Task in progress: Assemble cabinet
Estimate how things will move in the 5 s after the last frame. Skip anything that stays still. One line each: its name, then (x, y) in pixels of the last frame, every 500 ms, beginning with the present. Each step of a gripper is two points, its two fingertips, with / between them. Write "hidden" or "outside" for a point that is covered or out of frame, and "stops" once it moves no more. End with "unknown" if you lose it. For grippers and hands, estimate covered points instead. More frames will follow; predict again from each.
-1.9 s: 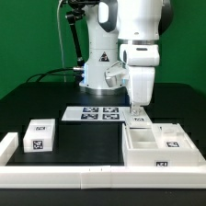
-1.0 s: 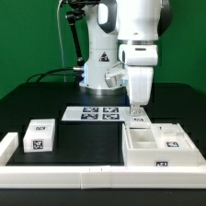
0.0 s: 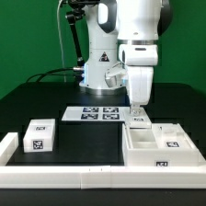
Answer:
white cabinet door panel: (137, 117) (136, 117) (136, 117) (136, 118) (135, 118) (134, 117) (133, 118) (134, 119) (135, 121) (136, 125) (137, 128)
gripper: (134, 114)/(134, 113) (133, 115)/(133, 114) (133, 115)/(133, 114) (132, 115)/(132, 114) (132, 115)/(132, 114) (131, 114)/(130, 113) (131, 116)/(130, 115) (131, 117)/(130, 116) (132, 120)/(132, 119) (132, 122)/(131, 121) (132, 123)/(132, 122)

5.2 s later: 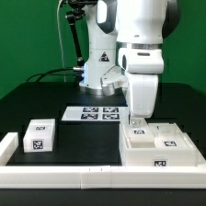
white cabinet door panel: (137, 129) (140, 135) (142, 137) stops
gripper: (133, 126)/(132, 124) (137, 133)/(136, 132) (138, 136)/(138, 134) (138, 139)/(135, 132) (135, 129)/(133, 117) (140, 114)/(147, 107) (136, 114)/(152, 108) (132, 114)/(159, 109) (128, 123)/(163, 120) (127, 132)/(162, 129) (127, 142)/(162, 139)

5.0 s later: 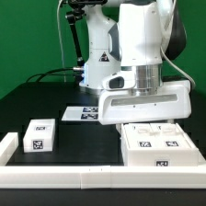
white cabinet door panel: (143, 136) (142, 135) (142, 134) (143, 126) (144, 124) (146, 125) (147, 126) (148, 124) (146, 127) (147, 135) (147, 141)
white cabinet body: (159, 145) (158, 144) (157, 143) (158, 134) (159, 131) (160, 130) (161, 128) (162, 127) (160, 129) (161, 132) (162, 134)
gripper: (127, 142)/(162, 139) (138, 143)/(156, 141) (146, 142)/(146, 142) (148, 120)/(148, 120) (152, 101)/(152, 101) (153, 100)/(153, 100) (156, 94)/(156, 94) (158, 93)/(158, 93) (156, 93)/(156, 93) (161, 89)/(161, 89) (157, 91)/(167, 90)

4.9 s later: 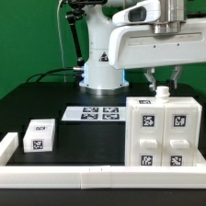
white cabinet top block: (40, 135) (40, 135) (40, 135) (40, 135) (40, 135) (40, 135) (40, 135) (40, 135) (40, 135) (42, 135) (50, 127)
gripper: (159, 90)/(168, 89) (106, 100)/(136, 96) (43, 108)/(79, 104) (45, 109)/(81, 106) (25, 120)/(61, 117) (18, 123)/(53, 118) (22, 125)/(57, 119) (22, 128)/(57, 123) (23, 135)/(57, 129) (26, 136)/(56, 131) (29, 135)/(54, 132)

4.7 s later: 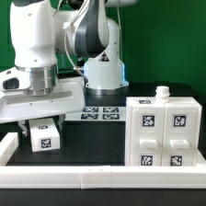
white cabinet top block: (44, 135) (55, 122) (77, 96) (87, 85) (103, 78) (125, 74) (141, 75) (156, 76) (160, 79) (164, 81) (167, 84)
gripper: (29, 136)/(53, 132) (34, 132)/(58, 128) (61, 97)/(87, 94) (73, 82)/(100, 79) (82, 80)/(110, 76) (112, 76)/(140, 72) (121, 74)/(149, 70) (135, 79)/(163, 74) (142, 81)/(170, 76) (143, 83)/(171, 78) (148, 85)/(176, 80)

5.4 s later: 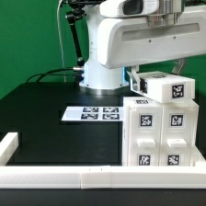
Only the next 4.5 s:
white cabinet door panel: (145, 140) (144, 141) (144, 141) (143, 140) (142, 139) (145, 139) (147, 138) (148, 136) (148, 136) (143, 137)
white cabinet body: (159, 134) (158, 134) (158, 135) (158, 134) (157, 133) (159, 132) (161, 132) (162, 131) (162, 131) (157, 131)
white cabinet top block: (162, 87) (161, 87) (161, 87) (158, 87) (156, 87) (160, 86) (163, 86) (166, 85) (164, 85) (158, 85)
gripper: (143, 89)/(170, 84) (141, 90)/(169, 85) (141, 90)/(169, 85) (139, 88)/(170, 85) (145, 86)/(176, 87) (150, 86)/(178, 88) (158, 85)/(178, 89) (166, 84)/(176, 89) (170, 83)/(170, 90) (173, 83)/(169, 90)

